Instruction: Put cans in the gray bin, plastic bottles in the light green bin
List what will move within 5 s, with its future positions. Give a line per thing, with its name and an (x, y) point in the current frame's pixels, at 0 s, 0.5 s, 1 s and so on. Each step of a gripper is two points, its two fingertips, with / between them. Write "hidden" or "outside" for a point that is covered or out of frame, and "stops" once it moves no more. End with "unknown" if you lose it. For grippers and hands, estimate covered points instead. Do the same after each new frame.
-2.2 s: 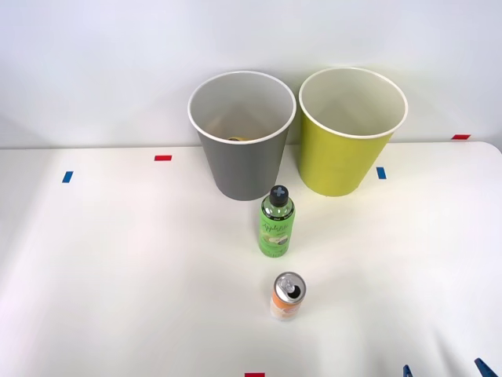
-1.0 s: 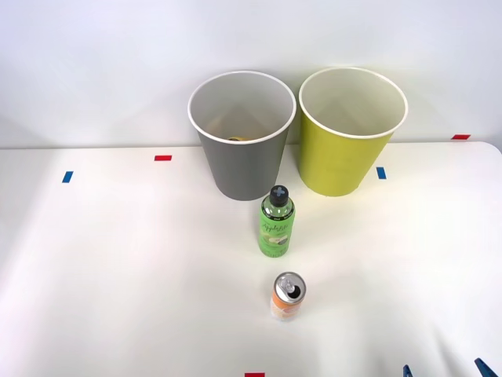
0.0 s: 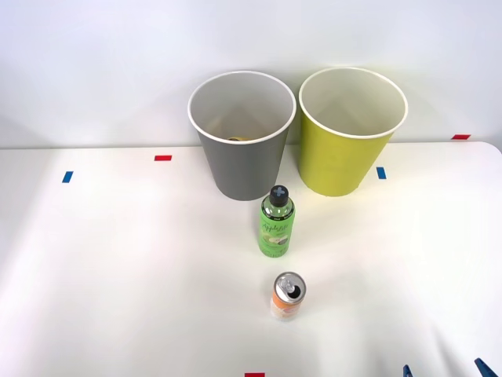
robot's right gripper: (410, 370)/(476, 364) (410, 370)/(476, 364) (406, 372)/(470, 368) outside/(443, 355) outside/(416, 344) (335, 367)/(384, 324) (305, 336)/(350, 296) (279, 319)/(321, 280) (261, 306)/(301, 267) (265, 296)/(291, 271) (276, 283)/(278, 281)

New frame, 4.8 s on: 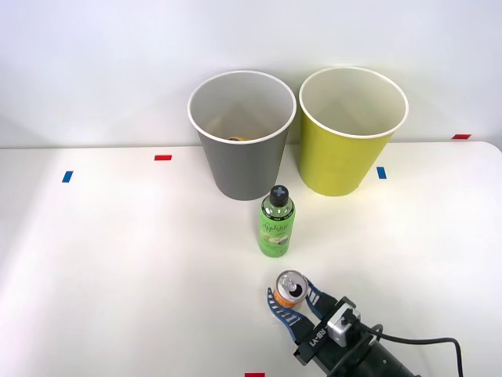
orange and white can: (289, 295) (299, 290) (300, 266) (294, 218) (284, 155) (274, 95) (250, 71) (236, 72) (224, 99) (228, 128) (229, 139)
robot's right gripper: (273, 286)/(281, 279) (286, 278)/(288, 276) (284, 258)/(286, 255) (283, 200)/(286, 198) (277, 123)/(280, 121) (258, 73)/(261, 72) (232, 54)/(235, 52) (223, 55)/(226, 53) (203, 62)/(233, 47) (203, 61)/(249, 31) (251, 88)/(299, 61)

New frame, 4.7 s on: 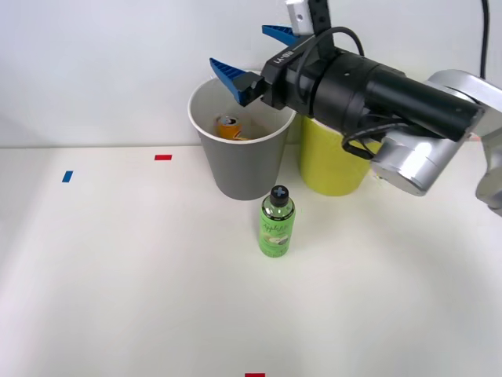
robot's right gripper: (216, 63)/(263, 33) (266, 102)/(315, 77) (320, 158)/(368, 143) (360, 186)/(411, 181) (391, 200)/(442, 205) (406, 215)/(456, 227) (398, 228)/(446, 240) (389, 262)/(448, 262) (387, 293)/(450, 289) (390, 327)/(455, 326) (377, 349)/(441, 349)

